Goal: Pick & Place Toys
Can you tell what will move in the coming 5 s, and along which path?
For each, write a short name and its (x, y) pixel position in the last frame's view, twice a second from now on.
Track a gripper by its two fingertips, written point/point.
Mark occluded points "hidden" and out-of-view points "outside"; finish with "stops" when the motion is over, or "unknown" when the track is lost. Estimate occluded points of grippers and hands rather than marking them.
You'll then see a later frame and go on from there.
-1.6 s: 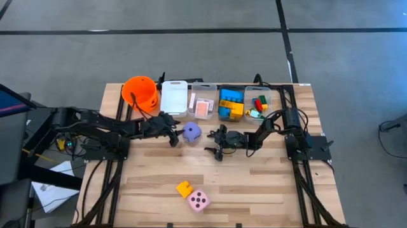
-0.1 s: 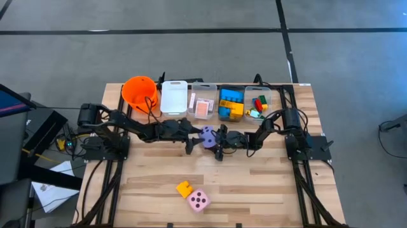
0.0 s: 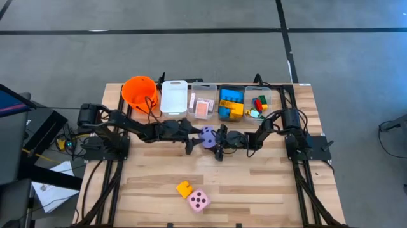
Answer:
purple foam die: (209, 137) (208, 138) (208, 138) (209, 138) (209, 138) (209, 137) (207, 136) (206, 135) (204, 134) (202, 133) (177, 117)
robot's left gripper: (203, 133)/(205, 141) (200, 136)/(202, 144) (202, 137)/(204, 145) (203, 139)/(205, 147) (204, 137)/(205, 145) (204, 137)/(206, 145) (204, 135)/(206, 143) (201, 132)/(202, 142) (196, 125)/(196, 136) (179, 107)/(183, 117) (166, 107)/(171, 116)
robot's right gripper: (206, 145)/(208, 135) (205, 145)/(208, 135) (205, 145)/(208, 135) (205, 144)/(208, 134) (203, 141)/(207, 131) (203, 143)/(206, 132) (202, 143)/(205, 132) (196, 140)/(199, 128) (195, 141)/(198, 129) (194, 140)/(197, 128) (172, 123)/(177, 112)

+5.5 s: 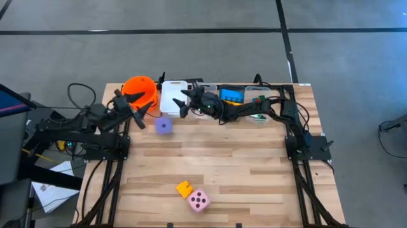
purple foam die: (163, 125) hidden hidden hidden (144, 123) (144, 124) (150, 137) (152, 143) (153, 148) (154, 148) (157, 148)
robot's left gripper: (147, 93)/(154, 101) (162, 107)/(167, 117) (152, 121)/(157, 129) (134, 125)/(140, 129) (134, 119)/(134, 119) (141, 123)/(141, 123) (168, 134)/(168, 134) (151, 128)/(151, 128) (148, 130)/(148, 130) (142, 133)/(142, 133) (135, 142)/(135, 142)
robot's right gripper: (174, 98)/(181, 90) (171, 118)/(174, 109) (178, 158)/(179, 146) (188, 173)/(188, 161) (192, 181)/(191, 168) (194, 187)/(192, 173) (194, 186)/(193, 172) (190, 170)/(191, 157) (198, 160)/(200, 148) (204, 153)/(206, 142) (204, 155)/(206, 144)

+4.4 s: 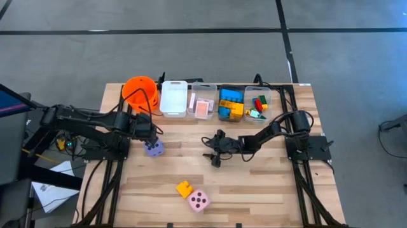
purple foam die: (154, 148) (157, 148) (160, 148) (174, 149) (186, 148) (196, 148) stops
robot's left gripper: (145, 132)/(145, 132) (135, 142)/(135, 142) (141, 145)/(141, 145) (159, 147)/(159, 147) (184, 140)/(184, 140) (189, 140)/(189, 140) (181, 141)/(181, 141) (180, 142)/(180, 142) (180, 144)/(180, 144) (186, 150)/(186, 150) (186, 149)/(186, 149)

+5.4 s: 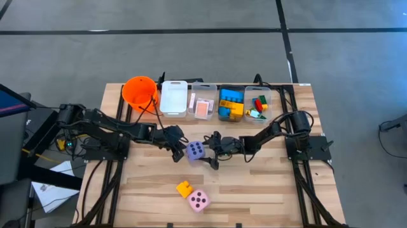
purple foam die: (195, 151) (195, 151) (195, 150) (191, 148) (192, 147) (193, 147) (193, 146) (192, 146) (190, 147) (189, 149) (179, 149)
robot's left gripper: (186, 147)/(186, 147) (186, 145)/(186, 145) (189, 143)/(189, 143) (192, 138)/(192, 138) (193, 138)/(193, 138) (196, 141)/(196, 141) (197, 140)/(197, 140) (196, 138)/(196, 138) (196, 135)/(196, 135) stops
robot's right gripper: (199, 158)/(201, 144) (198, 159)/(200, 144) (197, 161)/(199, 146) (193, 164)/(195, 148) (192, 158)/(195, 143) (191, 150)/(196, 137) (191, 151)/(195, 137) (190, 150)/(195, 137) stops

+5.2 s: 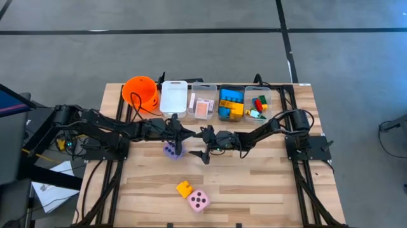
robot's left gripper: (196, 134)/(196, 134) (175, 129)/(175, 129) (169, 133)/(169, 133) (168, 133)/(168, 133) (165, 133)/(165, 133) (164, 128)/(164, 128) stops
robot's right gripper: (189, 150)/(193, 136) (189, 152)/(190, 136) (188, 145)/(195, 130) (187, 155)/(191, 138) (185, 138)/(192, 123) (184, 140)/(190, 124) (181, 141)/(186, 125) (180, 152)/(185, 135) (182, 149)/(187, 134) (181, 152)/(185, 136) (176, 156)/(180, 140)

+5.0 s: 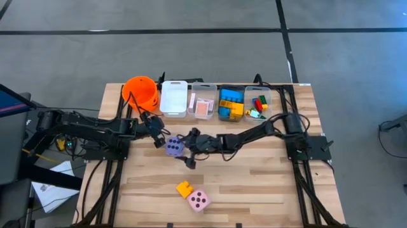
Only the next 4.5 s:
robot's left gripper: (164, 126)/(164, 126) (162, 127)/(162, 127) (162, 127)/(162, 127) (162, 127)/(162, 127) (162, 127)/(162, 127) (162, 127)/(162, 127) (163, 132)/(163, 132) (160, 140)/(160, 140) (161, 145)/(161, 145) (162, 144)/(162, 144)

